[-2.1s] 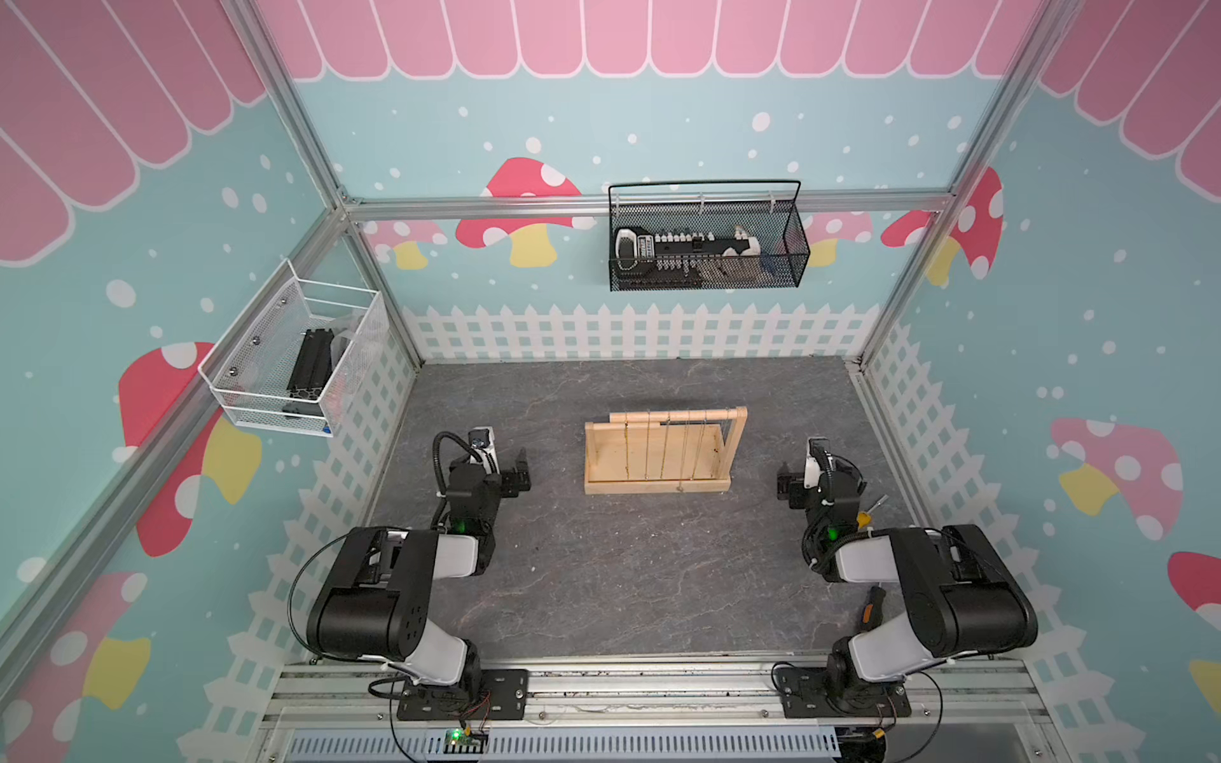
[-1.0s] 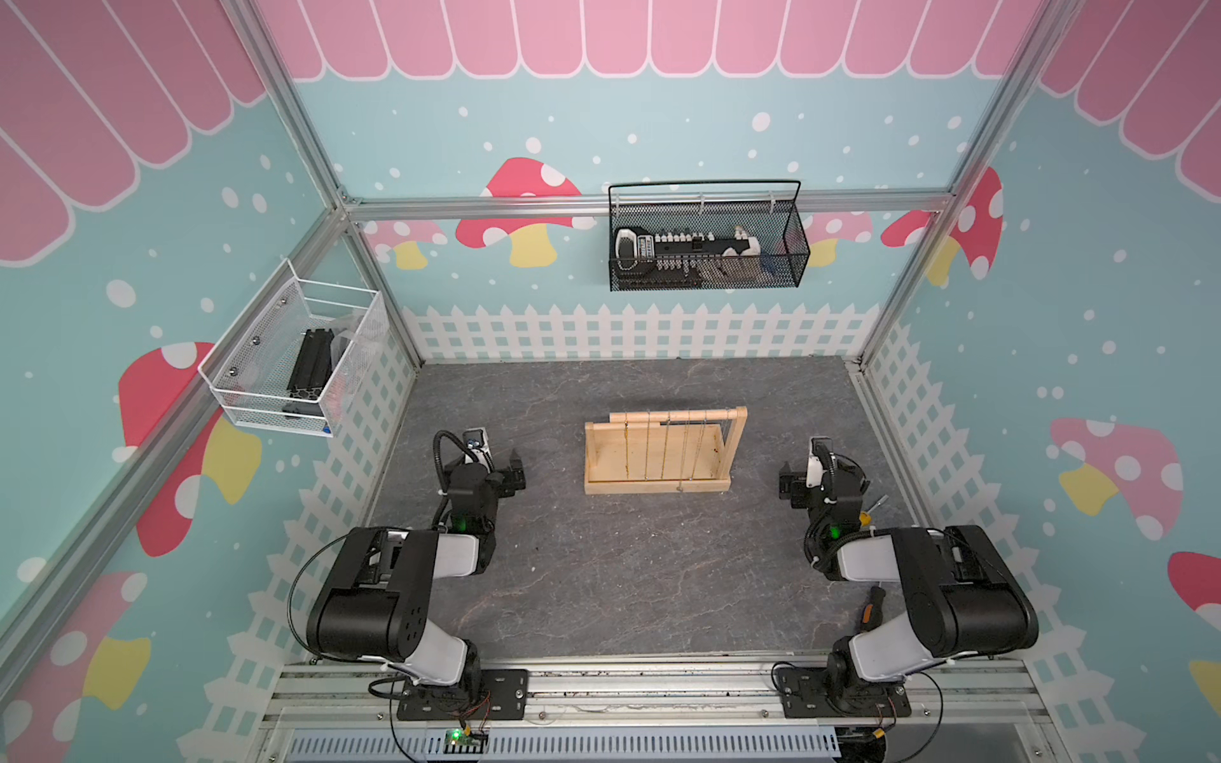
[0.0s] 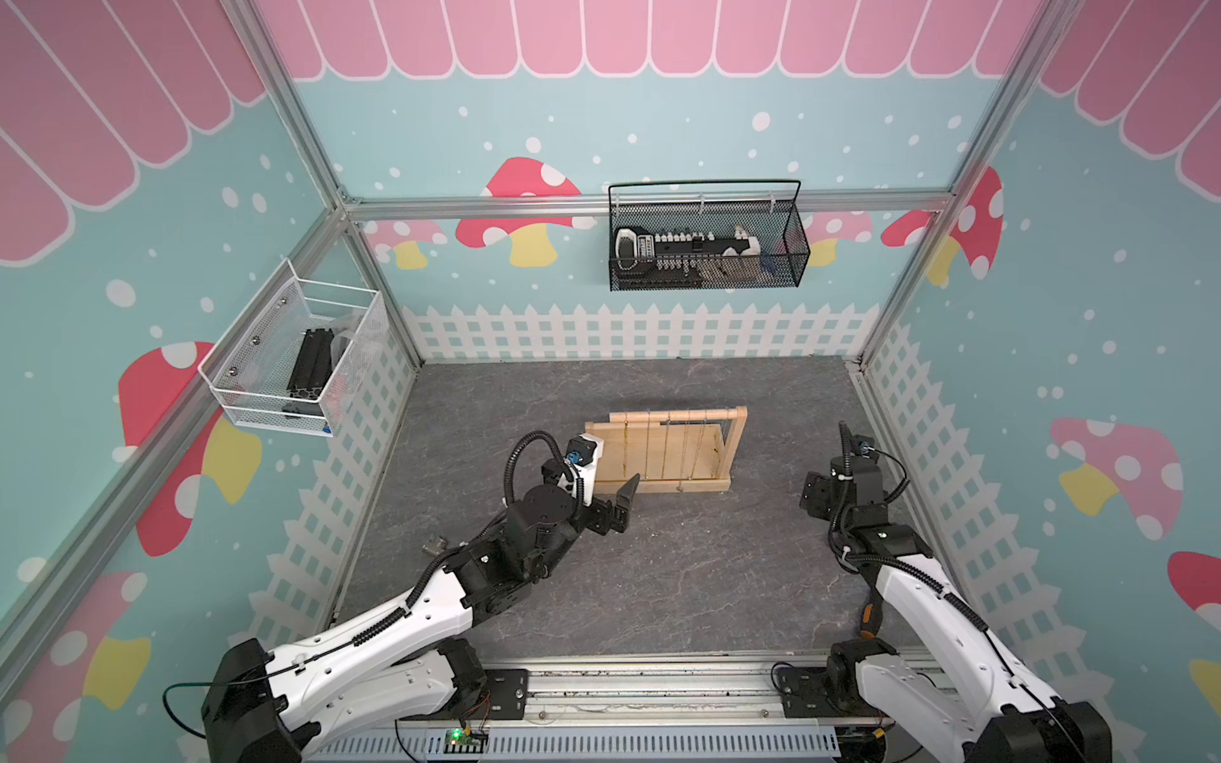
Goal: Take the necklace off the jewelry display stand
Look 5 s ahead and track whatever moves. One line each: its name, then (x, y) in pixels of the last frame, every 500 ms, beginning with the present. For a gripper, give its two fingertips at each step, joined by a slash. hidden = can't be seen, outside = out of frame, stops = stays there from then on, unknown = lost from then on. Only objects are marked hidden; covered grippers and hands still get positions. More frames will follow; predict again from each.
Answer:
thin gold necklace: (626, 448) (626, 448) (626, 448) (626, 448) hidden hidden hidden (572, 495) (575, 544) (574, 581) (580, 593)
robot's left gripper: (586, 455)/(637, 478) (604, 451)/(646, 467) (597, 423)/(628, 429) (614, 425)/(639, 431) (625, 423)/(627, 424) (610, 405)/(611, 405) (591, 404)/(593, 404) (572, 442)/(574, 443) (577, 517)/(578, 518) (572, 554)/(574, 554) (563, 577)/(564, 577)
robot's right gripper: (814, 479)/(861, 491) (783, 483)/(836, 493) (768, 486)/(819, 494) (770, 482)/(821, 491) (770, 482)/(821, 491) (770, 482)/(820, 491) (770, 481)/(821, 490) (765, 485)/(815, 492) (762, 483)/(812, 489) (757, 486)/(805, 491) (751, 486)/(799, 491)

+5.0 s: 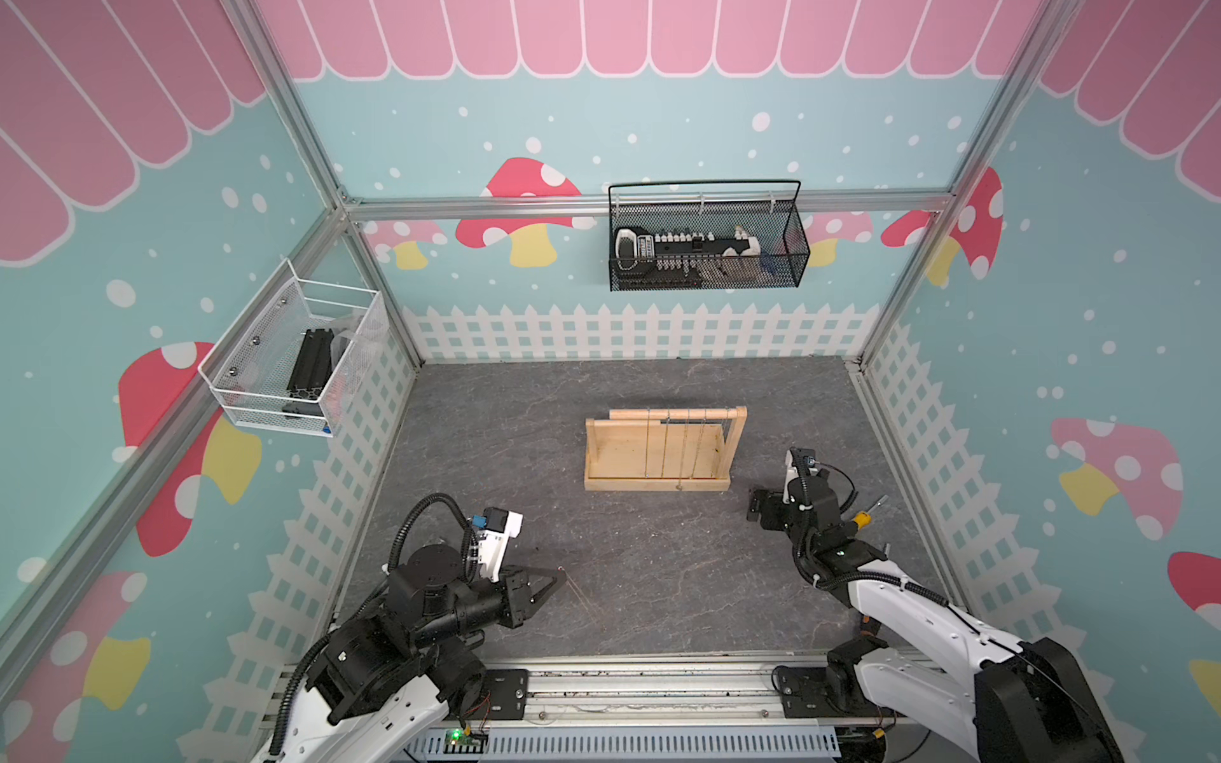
thin gold necklace: (580, 593) (567, 597) (563, 599) (557, 608) (557, 611) (558, 604) (556, 596) (555, 591) (553, 586) stops
robot's left gripper: (563, 577)/(564, 577) (564, 584)/(565, 584) (561, 584)/(562, 584) (557, 599)/(558, 599) (555, 607)/(556, 606) (576, 585)/(577, 584) (578, 546)/(579, 546) (570, 524)/(572, 524) (560, 516)/(561, 516) stops

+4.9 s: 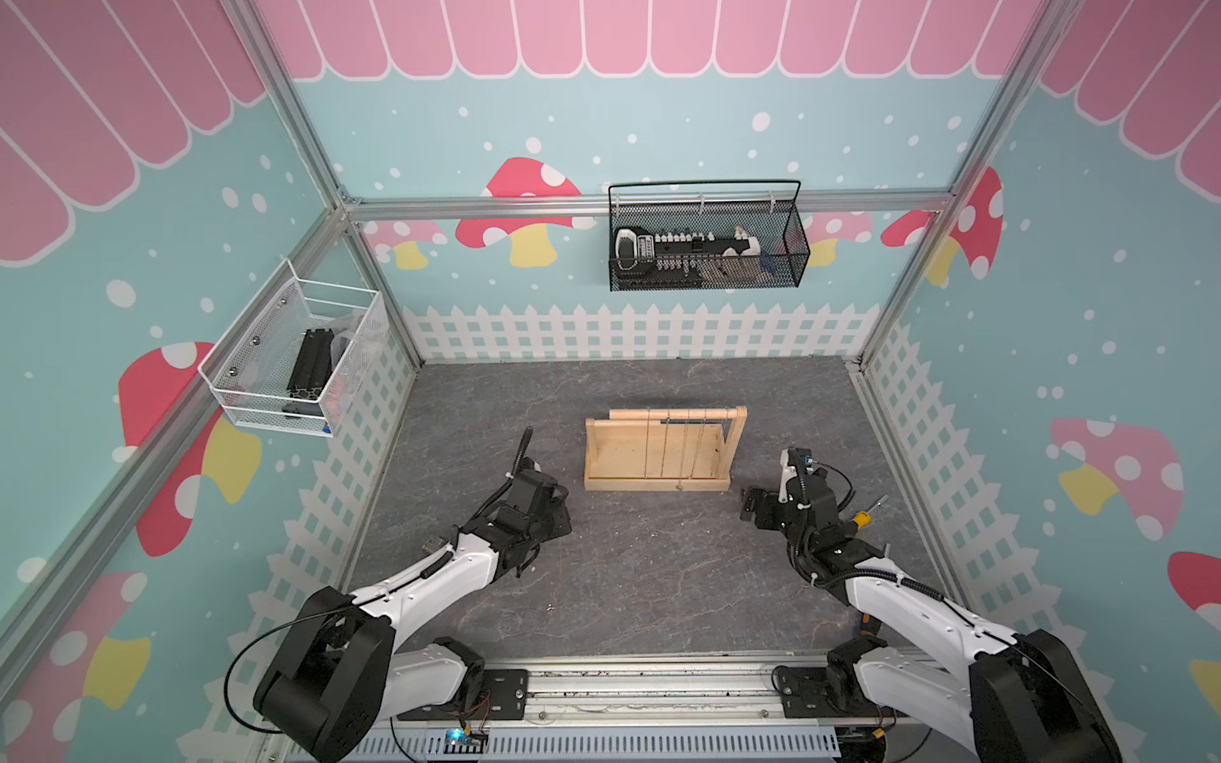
robot's left gripper: (557, 512)/(559, 512) (563, 507)/(565, 506) (567, 507)/(569, 506) (569, 501)/(572, 500) (563, 495)/(571, 493) (604, 450)/(617, 450) (640, 427)/(652, 428) (653, 427)/(654, 427) (647, 449)/(648, 449) (642, 452)/(650, 453) (640, 442)/(651, 444)
robot's right gripper: (743, 486)/(788, 491) (742, 486)/(788, 491) (742, 487)/(787, 492) (741, 488)/(787, 492) (742, 488)/(788, 493) (744, 510)/(789, 508) (747, 522)/(790, 515) stops

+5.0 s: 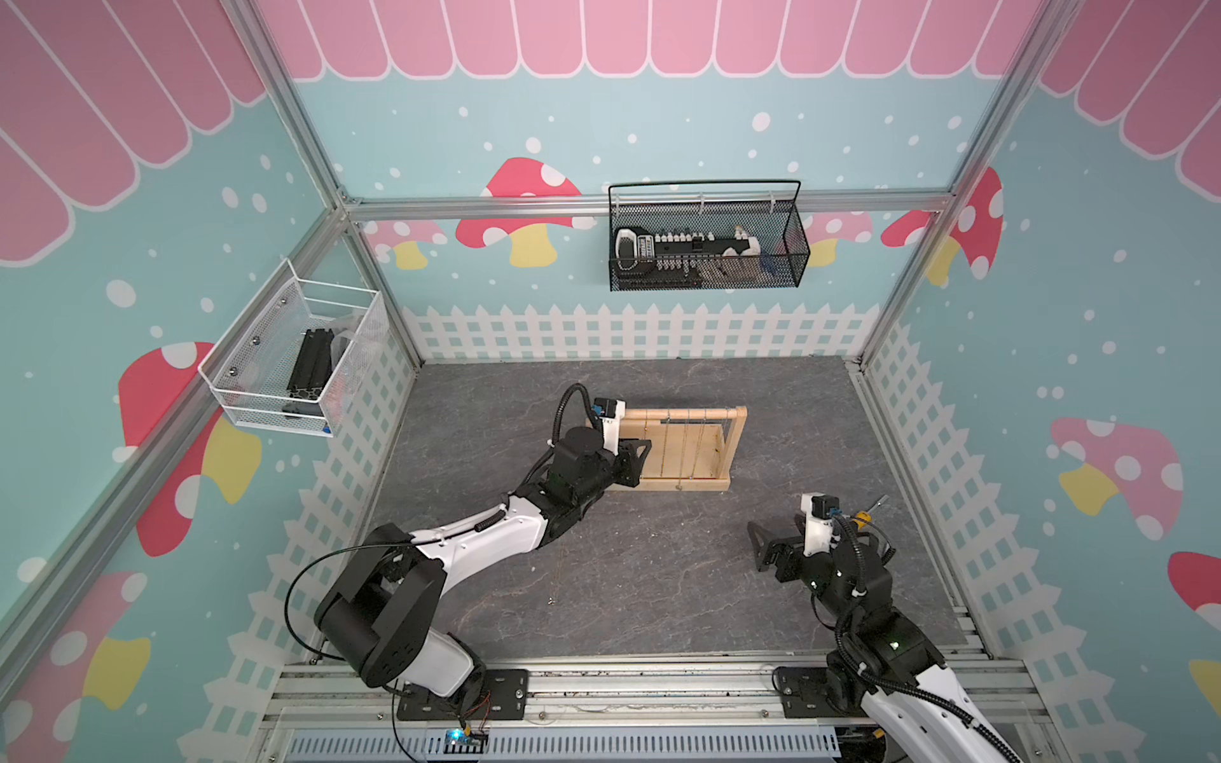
thin silver necklace: (647, 448) (647, 448) (643, 452) hidden (593, 494) (599, 528) (598, 562) (591, 575) (585, 586) stops
robot's left gripper: (640, 442)/(651, 444) (644, 428)/(654, 430) (648, 433)/(649, 433) (615, 415)/(617, 415) (592, 439)/(594, 440) (607, 494)/(609, 495) (602, 532)/(603, 532) (594, 559)/(595, 560) (582, 568)/(583, 568) stops

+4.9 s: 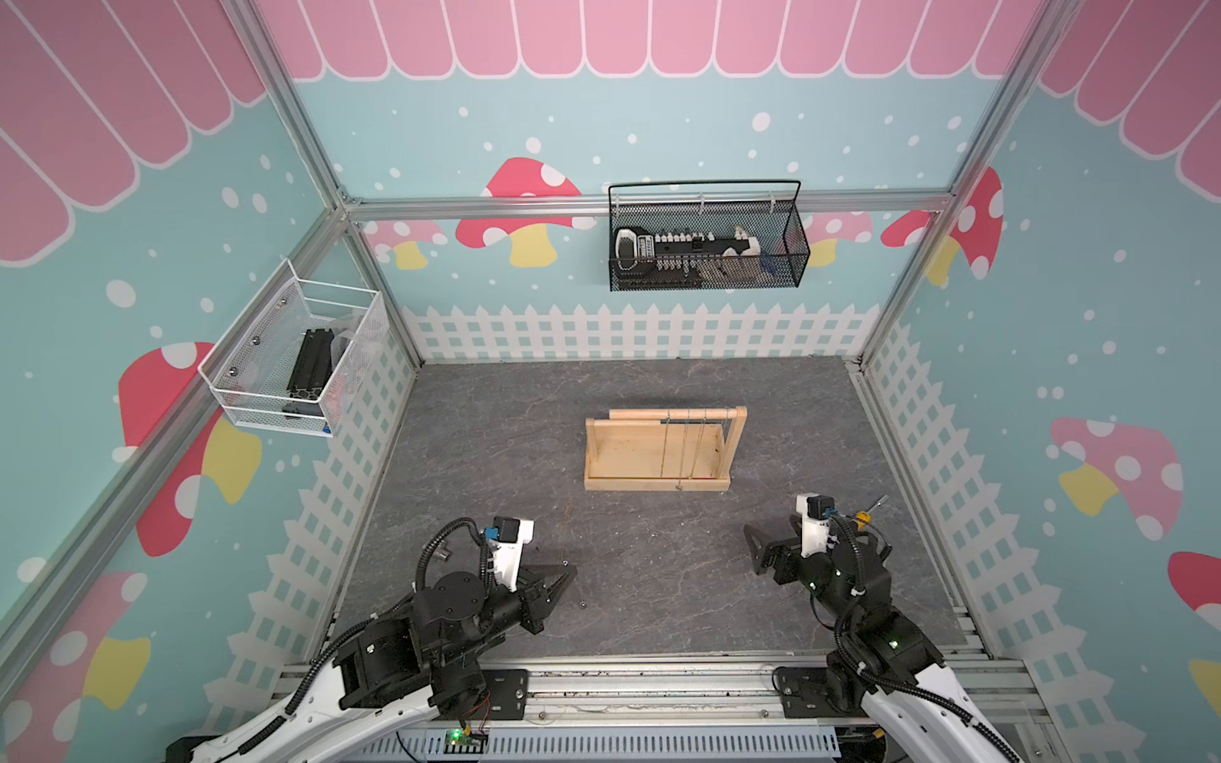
thin silver necklace: (582, 591) (583, 591) (585, 590) (588, 586) (593, 580) (596, 576) stops
robot's left gripper: (574, 570)/(575, 570) (585, 558)/(586, 558) (581, 539)/(582, 540) (587, 533)/(589, 533) (590, 516)/(592, 516) (591, 513)/(592, 514) (589, 507)/(591, 507) (589, 505)/(591, 505) (588, 504)/(595, 505) (587, 488)/(588, 488) (593, 485)/(594, 485)

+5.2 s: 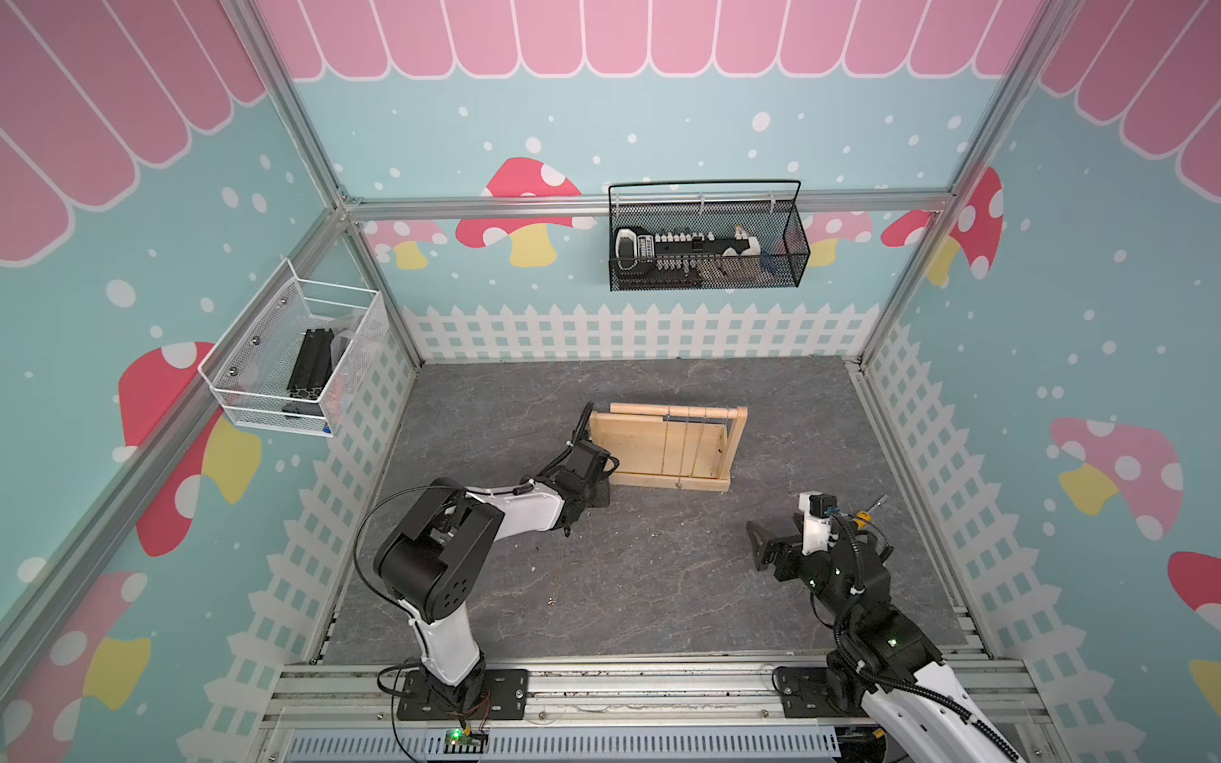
robot's left gripper: (592, 483)/(593, 483) (593, 470)/(595, 470) (591, 468)/(592, 468) (596, 465)/(598, 465) (596, 466)/(598, 466) (595, 467)/(596, 467) (618, 463)/(624, 463) (640, 453)/(653, 455) (655, 440)/(668, 443) (655, 421)/(666, 424) (659, 419)/(668, 422)
robot's right gripper: (748, 524)/(792, 517) (793, 477)/(794, 478) (775, 427)/(776, 428) (752, 423)/(752, 424) (730, 440)/(730, 441) (725, 450)/(725, 451) (778, 467)/(788, 469) (762, 512)/(783, 512) stops

